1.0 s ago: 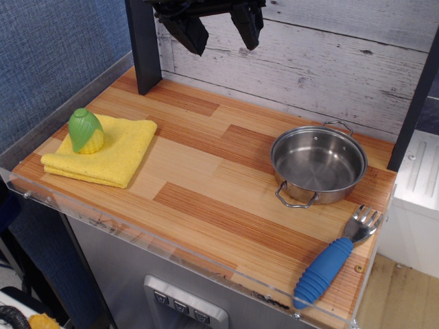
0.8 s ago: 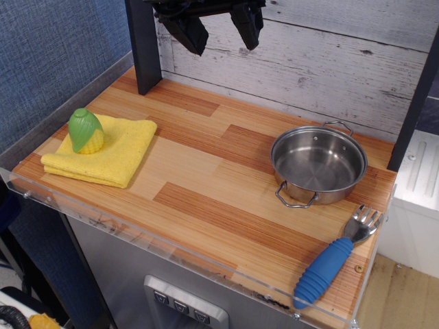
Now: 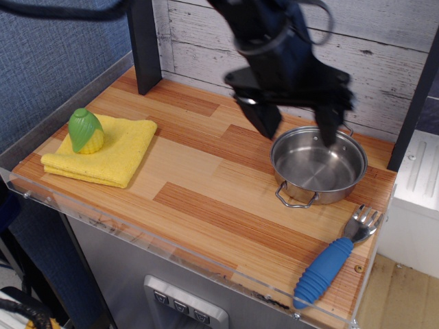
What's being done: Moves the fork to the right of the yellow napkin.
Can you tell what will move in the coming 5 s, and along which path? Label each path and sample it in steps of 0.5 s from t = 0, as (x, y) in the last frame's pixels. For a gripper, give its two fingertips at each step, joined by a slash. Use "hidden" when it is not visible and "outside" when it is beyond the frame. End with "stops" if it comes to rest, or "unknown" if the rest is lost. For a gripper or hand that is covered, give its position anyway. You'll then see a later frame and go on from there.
blue-handled fork: (336, 256) (336, 256) (336, 256) (336, 256) (336, 256) (339, 250) (341, 237) (347, 200) (302, 136) (252, 116) (203, 95)
black robot gripper: (270, 138)/(329, 145) (293, 190)/(354, 205) (300, 244)/(361, 267) (300, 266)/(355, 291) (305, 267)/(346, 285) (313, 261)/(345, 276) (316, 247)/(349, 263) (322, 211)/(358, 224) (275, 151)/(310, 157) (232, 129)/(263, 131) (189, 108)/(216, 106)

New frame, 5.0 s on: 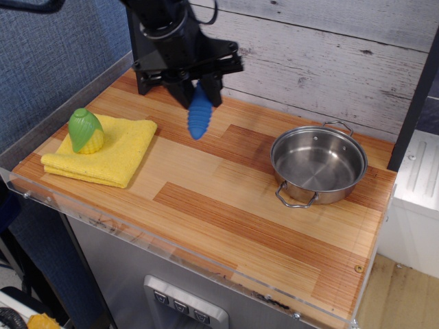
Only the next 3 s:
blue-handled fork: (203, 95) (172, 103) (167, 125) stops
black robot gripper: (189, 108)/(216, 106) (161, 114)/(186, 111) (156, 136)/(180, 132) (157, 140)/(187, 133) (157, 139)/(199, 127) (151, 115)/(195, 103) (142, 67)/(192, 53)

